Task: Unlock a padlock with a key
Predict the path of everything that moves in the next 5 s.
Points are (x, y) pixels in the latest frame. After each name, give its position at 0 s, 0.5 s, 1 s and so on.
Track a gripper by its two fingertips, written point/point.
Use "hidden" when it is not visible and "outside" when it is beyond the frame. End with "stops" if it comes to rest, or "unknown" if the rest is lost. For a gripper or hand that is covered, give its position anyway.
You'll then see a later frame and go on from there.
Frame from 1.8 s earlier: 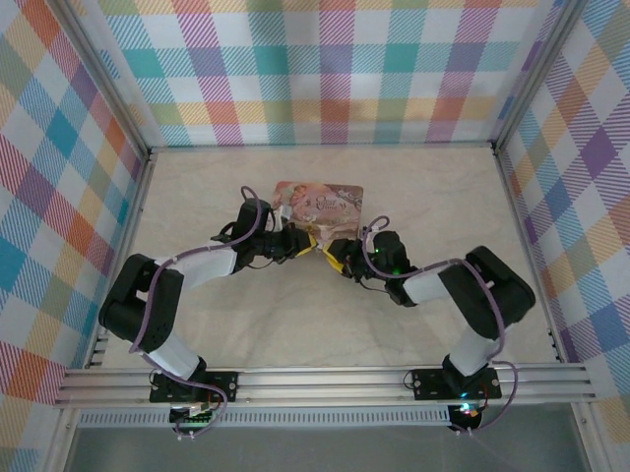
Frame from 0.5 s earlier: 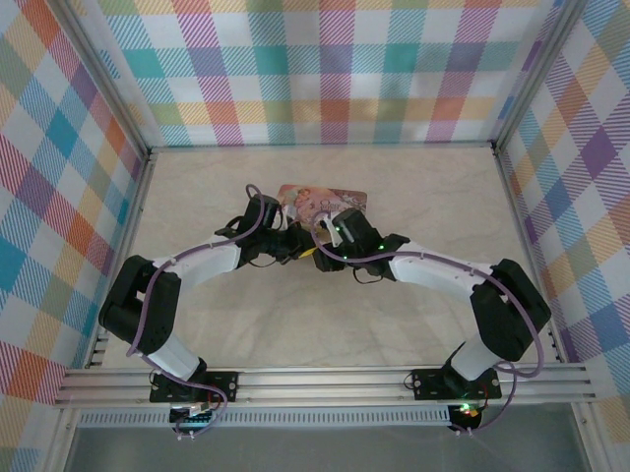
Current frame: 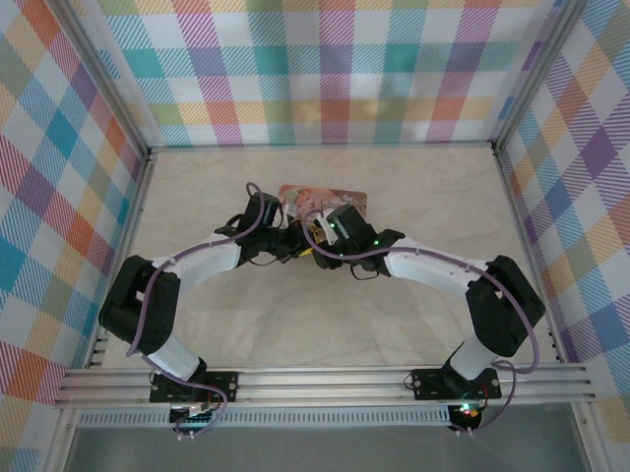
robot's left gripper: (317, 244)/(318, 244) (316, 245)/(317, 245) (315, 246)/(317, 245) (310, 256)/(319, 251) (287, 250)/(298, 243) (258, 231)/(274, 224) (262, 230)/(273, 225) stops
robot's right gripper: (318, 250)/(328, 244) (318, 251)/(326, 245) (321, 249)/(321, 249) (323, 263)/(324, 263) (323, 267)/(323, 266) (323, 267)/(323, 266) (324, 266)/(325, 266) (326, 265)/(326, 265) (325, 263)/(325, 263) stops

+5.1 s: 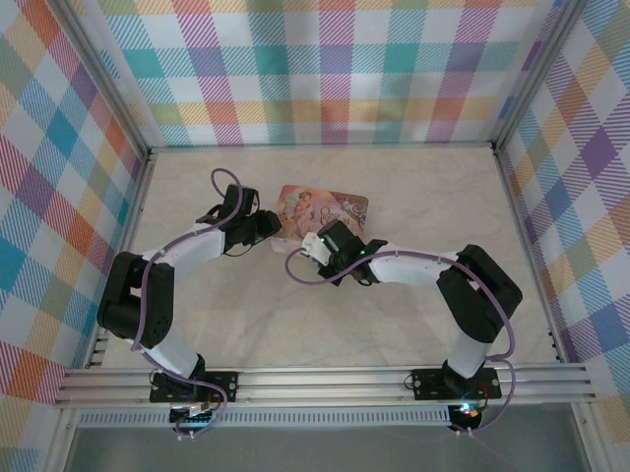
small blue padlock: hidden hidden hidden (325, 266) hidden hidden hidden hidden hidden (314, 292) hidden
small metal key: hidden hidden hidden (331, 275) hidden hidden hidden hidden hidden hidden (321, 304)
robot's left gripper: (266, 228)/(275, 224) (267, 228)/(276, 224) (269, 228)/(278, 223) (268, 229)/(278, 224) (263, 229)/(276, 223) (259, 232)/(273, 225) (257, 239)/(271, 232) (257, 240)/(271, 234) (257, 240)/(271, 234) (255, 241)/(272, 233) (229, 243)/(261, 232)
robot's right gripper: (325, 259)/(325, 258) (325, 258)/(325, 258) (320, 255)/(320, 254) (322, 244)/(322, 244) (323, 257)/(333, 245) (323, 274)/(337, 260) (321, 274)/(333, 263) (328, 285)/(335, 278) (322, 294)/(325, 291) (316, 301)/(328, 287) (330, 263)/(360, 245)

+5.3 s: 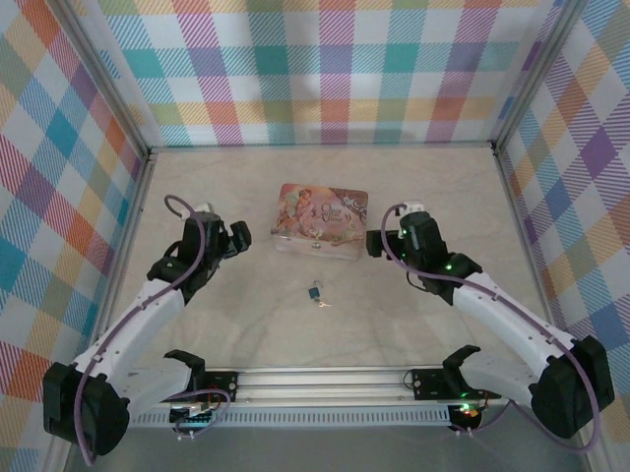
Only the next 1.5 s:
robot's left gripper: (201, 239)/(237, 229) (179, 239)/(214, 232) (191, 239)/(225, 235) (193, 234)/(227, 231)
robot's right gripper: (376, 231)/(412, 228) (424, 225)/(460, 229) (430, 226)/(464, 229) (423, 224)/(457, 225)

